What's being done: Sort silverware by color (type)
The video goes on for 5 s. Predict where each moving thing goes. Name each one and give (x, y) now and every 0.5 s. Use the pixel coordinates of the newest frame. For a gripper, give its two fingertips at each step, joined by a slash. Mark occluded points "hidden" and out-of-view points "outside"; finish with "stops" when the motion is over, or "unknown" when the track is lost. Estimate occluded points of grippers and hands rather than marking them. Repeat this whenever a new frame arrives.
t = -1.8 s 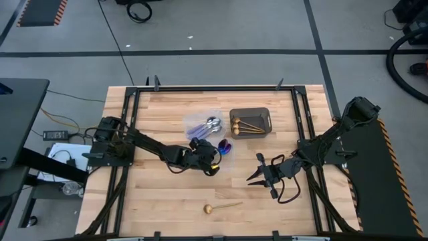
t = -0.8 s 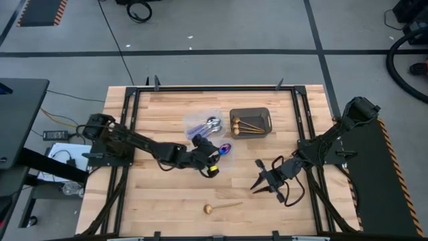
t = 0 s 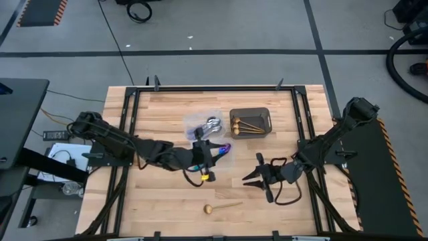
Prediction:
gold spoon: (221, 207) (221, 207) (221, 207) (221, 207) (221, 207) (221, 207) (225, 206) (229, 193) (234, 180) (239, 167) (245, 147)
robot's left gripper: (226, 144)/(228, 150) (210, 145)/(211, 148) (198, 140)/(199, 143) stops
robot's right gripper: (244, 184)/(243, 180) (226, 199)/(226, 195) (217, 206)/(216, 202) (216, 208)/(214, 199) (215, 211)/(213, 202) (221, 208)/(219, 203) (222, 204)/(222, 204) (224, 200)/(224, 199) (229, 186)/(228, 186) (236, 168)/(236, 168) (242, 151)/(242, 151)

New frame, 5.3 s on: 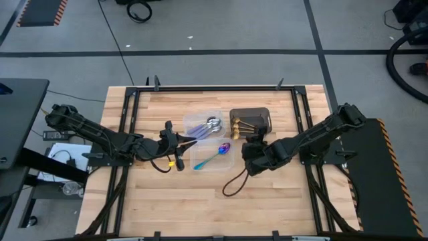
gold spoon: (249, 135) (252, 127) (251, 125) (250, 125) (250, 127) stops
robot's left gripper: (196, 139)/(197, 141) (196, 139)/(197, 141) (196, 139)/(197, 141) (196, 139)/(197, 141) (196, 139)/(197, 141) (196, 139)/(197, 141) (196, 139)/(197, 141) (196, 138)/(197, 141) (195, 137)/(196, 138) (186, 132)/(187, 132) (175, 129)/(175, 130)
robot's right gripper: (246, 138)/(247, 138) (251, 126)/(251, 126) (246, 120)/(246, 120) (246, 122)/(246, 122) (246, 126)/(247, 124) (245, 126)/(247, 121) (247, 122)/(249, 118) (260, 122)/(262, 117) (267, 123)/(268, 119) (270, 126)/(271, 122) (266, 127)/(267, 122)

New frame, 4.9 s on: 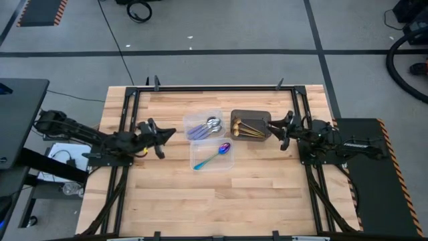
robot's left gripper: (176, 130)/(176, 130) (171, 129)/(171, 129) (168, 129)/(168, 129) (165, 131)/(165, 131) (164, 135)/(164, 135) (165, 137)/(165, 139) stops

